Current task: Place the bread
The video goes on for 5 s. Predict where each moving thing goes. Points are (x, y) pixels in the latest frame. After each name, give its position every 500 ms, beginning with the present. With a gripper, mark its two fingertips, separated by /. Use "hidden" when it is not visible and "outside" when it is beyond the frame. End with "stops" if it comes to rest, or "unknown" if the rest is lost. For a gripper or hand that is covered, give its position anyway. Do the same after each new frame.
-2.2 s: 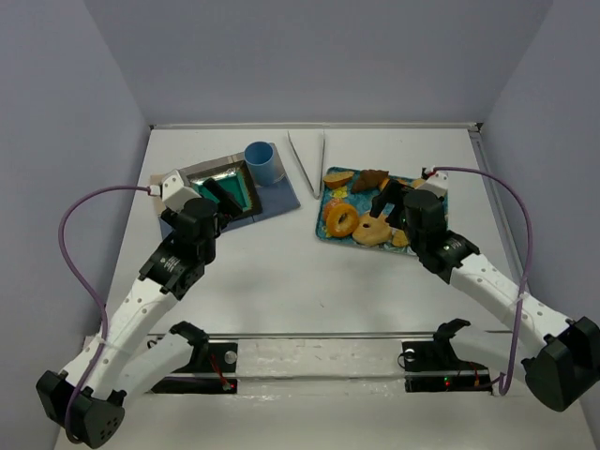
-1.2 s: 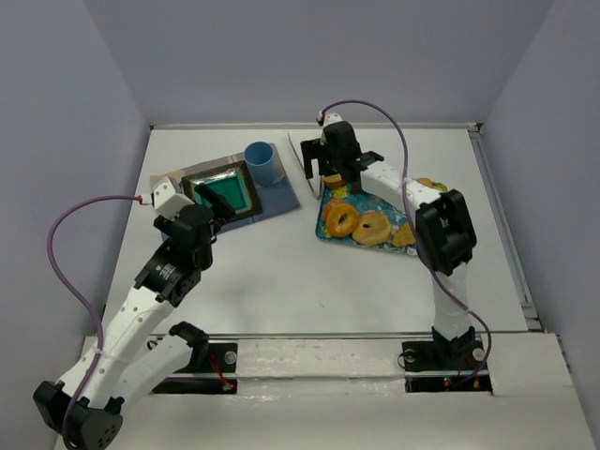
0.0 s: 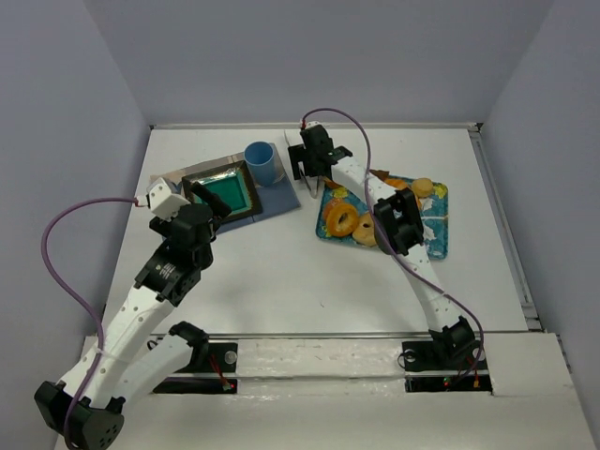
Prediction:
metal tongs: (307, 163) (309, 161) (314, 145) (339, 155) (368, 196) (374, 227) (373, 243) (369, 245) (364, 241) (359, 238) (354, 234)
robot's right gripper: (301, 174)/(325, 168) (308, 174)/(317, 171) (313, 168)/(317, 167) (338, 133)/(343, 133) (369, 215)/(381, 215) (372, 238)/(386, 238) (372, 253)/(385, 254) (366, 253)/(377, 253) (365, 252)/(374, 252) (359, 249)/(372, 248) (353, 242)/(367, 243)

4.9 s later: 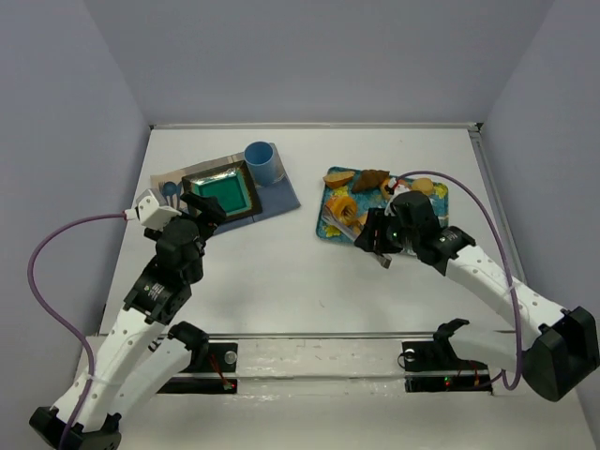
metal tongs: (354, 234) (352, 231) (354, 225) (331, 215) (259, 212) (245, 206) (256, 205) (316, 204) (349, 208) (337, 213) (336, 212)
orange ring bagel: (344, 210) (341, 207) (343, 206) (312, 187) (226, 190) (224, 190) (219, 195) stops
robot's right gripper: (354, 243)/(368, 243) (350, 239)/(360, 242) (351, 233)/(358, 236) (357, 220)/(364, 221) (265, 219)/(271, 215) (249, 217)/(255, 213) (246, 215)/(257, 207) (310, 210)/(323, 207) (345, 216)/(360, 218) (334, 221)/(350, 224) (334, 219)/(349, 223)

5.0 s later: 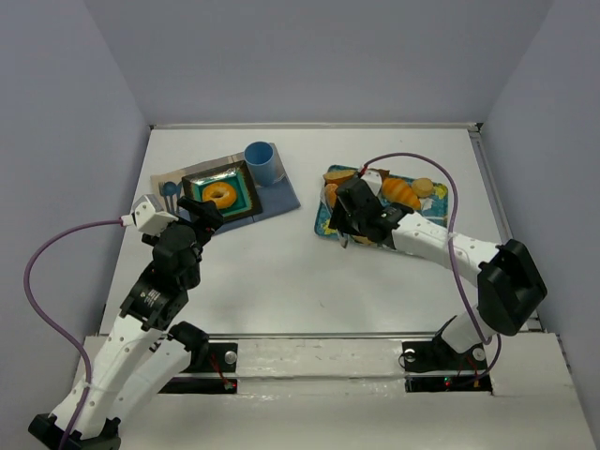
metal tongs: (336, 212) (343, 208) (298, 201) (267, 203) (261, 202) (273, 191) (306, 173) (310, 151) (300, 157) (299, 171) (299, 173)
small orange-brown bun: (332, 196) (340, 191) (275, 182) (244, 191) (236, 191) (240, 187) stops
robot's right gripper: (333, 219)/(349, 223) (341, 215)/(350, 218) (302, 209)/(311, 207) (269, 212)/(276, 210) (258, 212)/(271, 208) (272, 200)/(286, 196) (311, 182)/(325, 178) (310, 157)/(322, 156) (296, 166)/(311, 166) (291, 171)/(317, 171) (341, 170)/(372, 176)

